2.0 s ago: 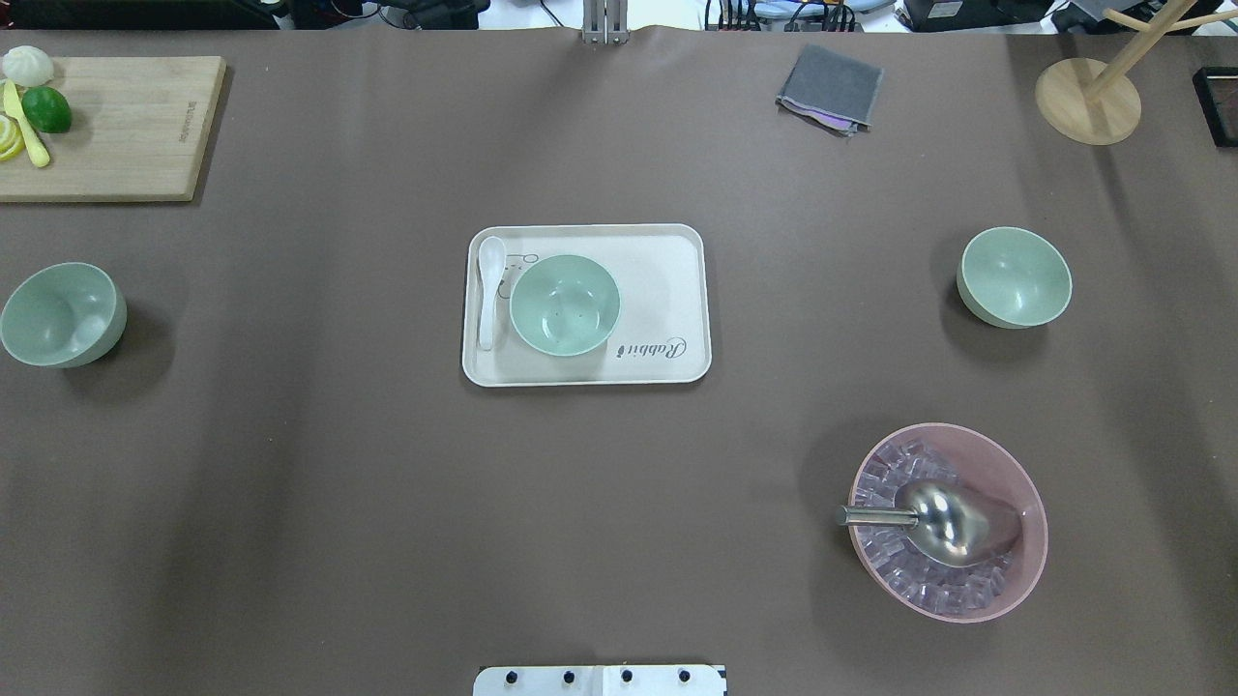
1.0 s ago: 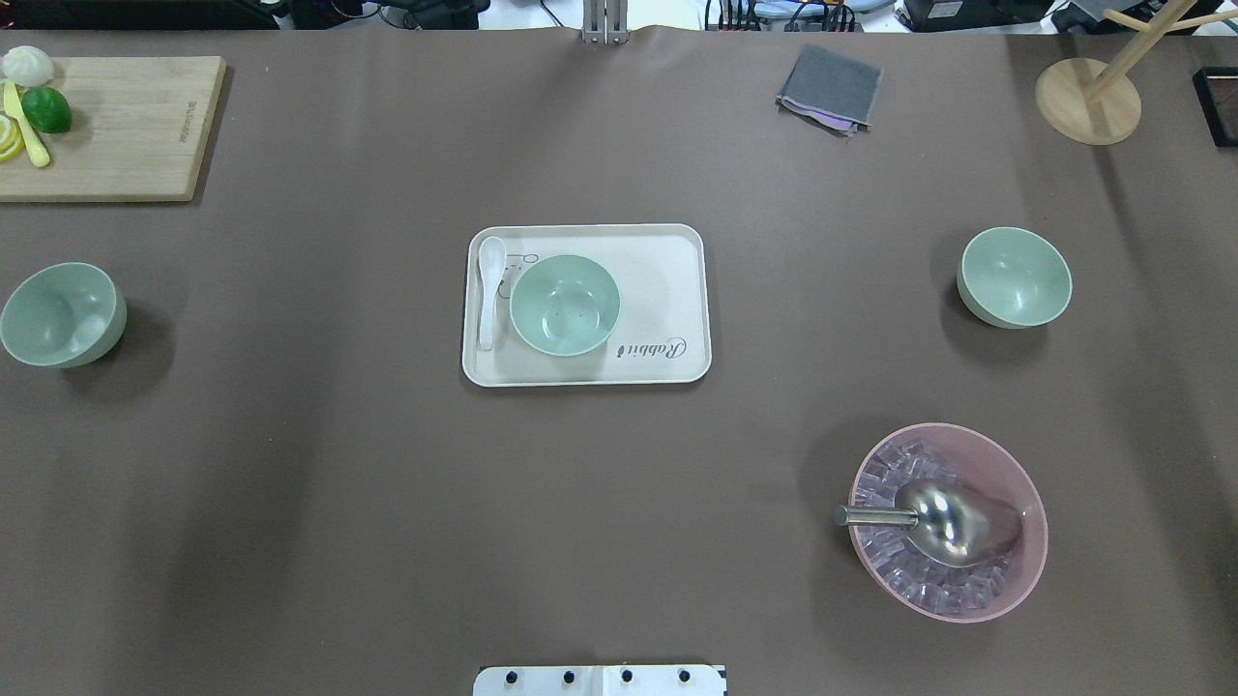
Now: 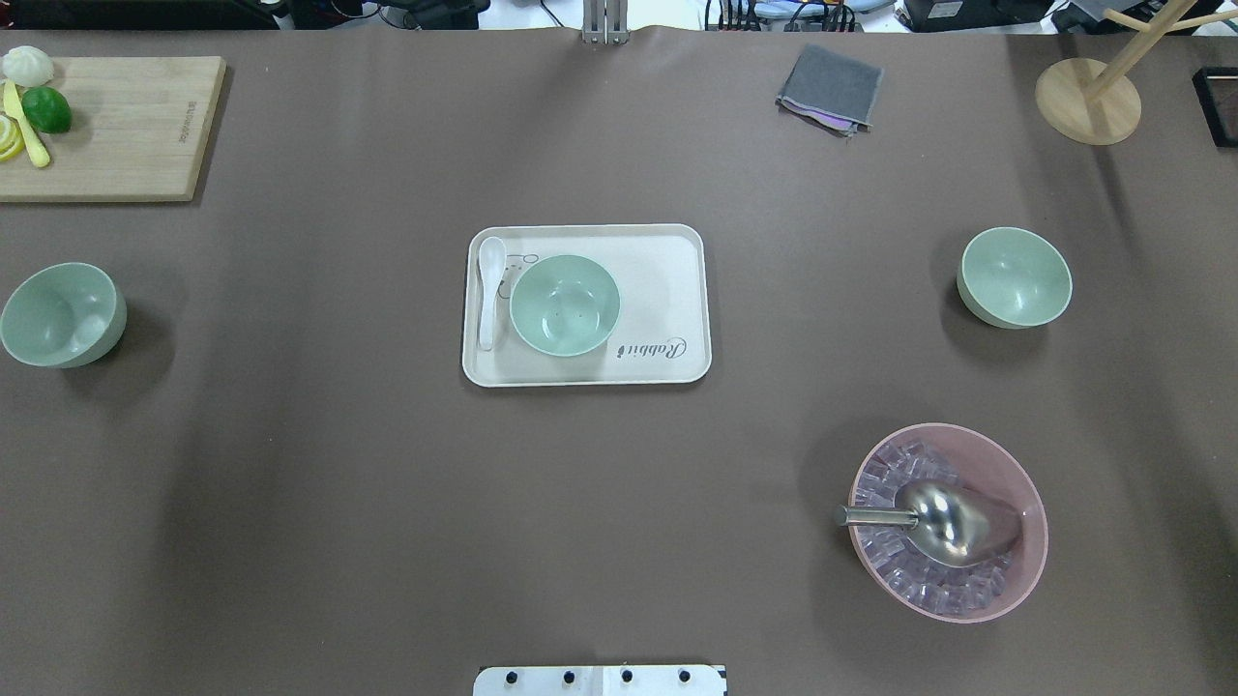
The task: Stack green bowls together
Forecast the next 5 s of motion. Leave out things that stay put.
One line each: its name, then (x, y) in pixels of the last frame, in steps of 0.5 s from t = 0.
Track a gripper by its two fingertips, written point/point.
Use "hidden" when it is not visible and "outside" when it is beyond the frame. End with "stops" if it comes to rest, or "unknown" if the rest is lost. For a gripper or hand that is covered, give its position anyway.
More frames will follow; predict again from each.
green bowl: (64, 315) (64, 315) (64, 315) (64, 315) (64, 315) (101, 303) (215, 304) (360, 312) (542, 319) (563, 299) (557, 287)
robot's left gripper: outside outside outside/(30, 293) outside/(45, 310) (29, 301)/(33, 302) (65, 292)/(68, 294) (176, 296)/(178, 297) (385, 315)/(388, 316) (503, 317)/(506, 317) (515, 300)/(518, 300) (500, 277)/(503, 277)
robot's right gripper: outside (1179, 346)/outside (1160, 356)/(1234, 345) (1159, 357)/(1232, 345) (1159, 357)/(1233, 345) (1160, 357)/(1232, 344) (1160, 358)/(1233, 344) (1157, 356)/(1230, 343) stops

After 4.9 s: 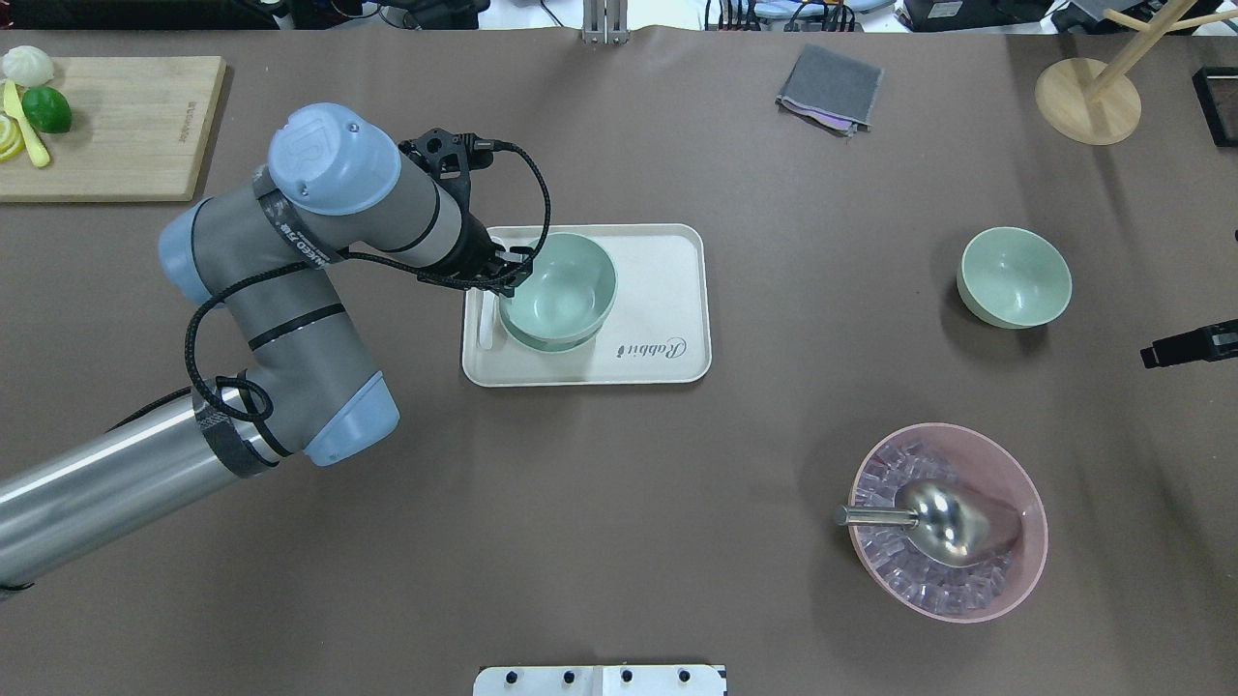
robot's left gripper: (503, 280)/(507, 279) (495, 280)/(498, 279) (499, 284)/(502, 284) (503, 288)/(507, 288) (501, 290)/(504, 290) (502, 290)/(505, 290) (503, 292)/(506, 292) (504, 294)/(507, 294) (493, 294)/(519, 293) (479, 290)/(535, 288) (368, 272)/(442, 278)

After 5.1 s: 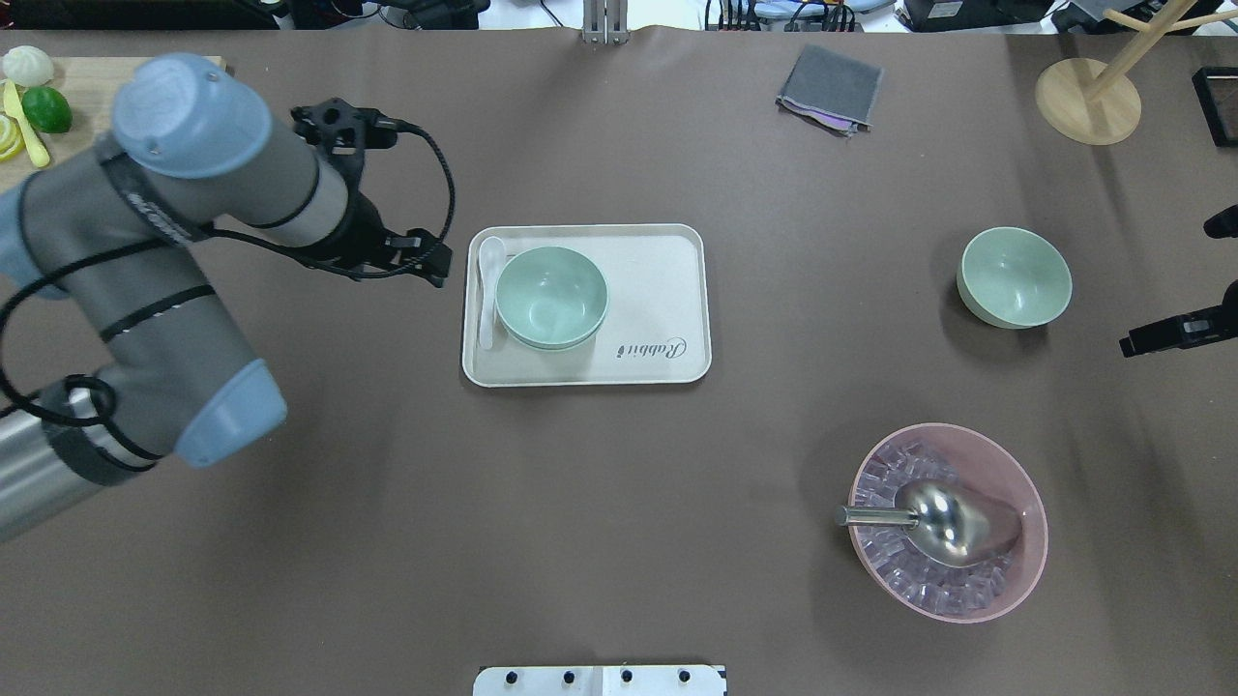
green bowl: (1014, 276) (1014, 276) (1014, 276) (1014, 276) (1014, 276) (986, 265) (880, 221) (741, 217) (640, 241) (591, 255) (555, 279)
robot's left gripper: (309, 263)/(383, 273) (80, 239)/(148, 264) (44, 244)/(113, 269) (43, 244)/(112, 269) (43, 245)/(111, 270) (41, 247)/(110, 272) (30, 254)/(100, 276) outside outside outside outside
robot's right gripper: (1112, 332)/(1180, 320) (1060, 283)/(1126, 275) (1048, 266)/(1105, 262) (1049, 274)/(1083, 272) (1050, 281)/(1070, 279) (1038, 266)/(1041, 265) (931, 221)/(935, 221) (794, 231)/(797, 232) (685, 267)/(688, 269) (624, 283)/(627, 284) (612, 296)/(615, 297)

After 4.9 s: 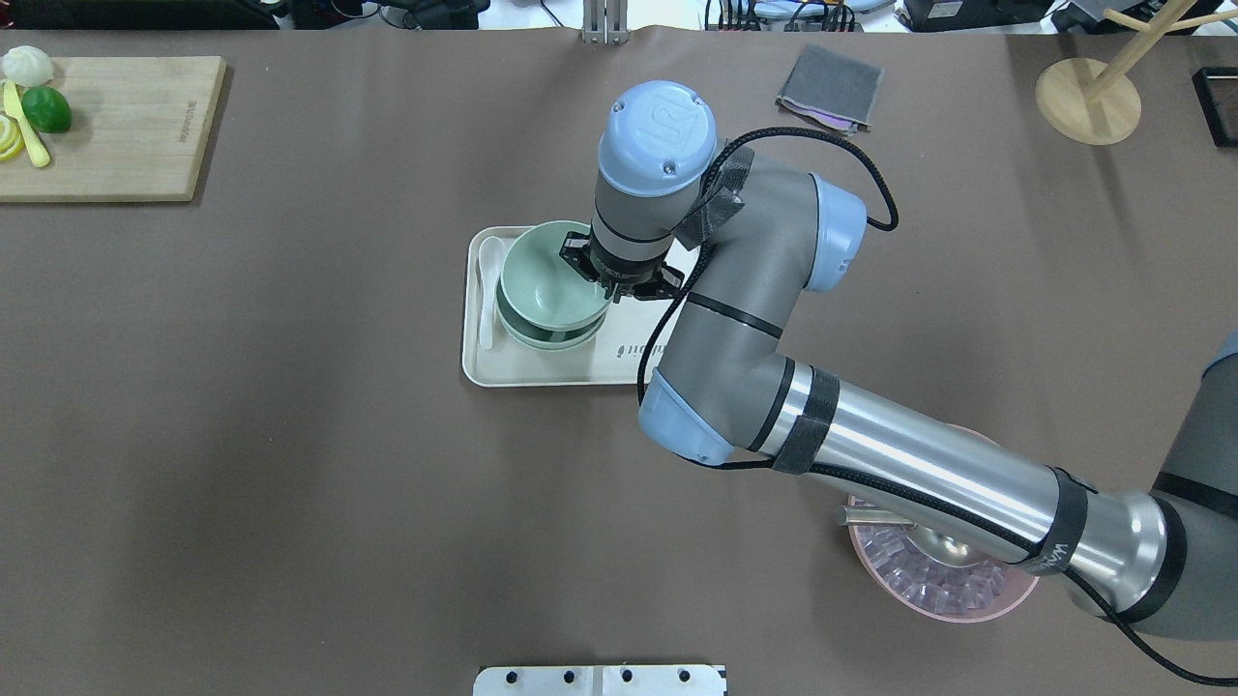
robot's right gripper: (615, 293)/(619, 295) (604, 303)/(608, 304) (601, 308)/(605, 309) (605, 307)/(608, 308) (593, 301)/(615, 308) (579, 270)/(648, 289) (711, 221)/(787, 231) (943, 219)/(1025, 208) (1207, 259)/outside outside outside

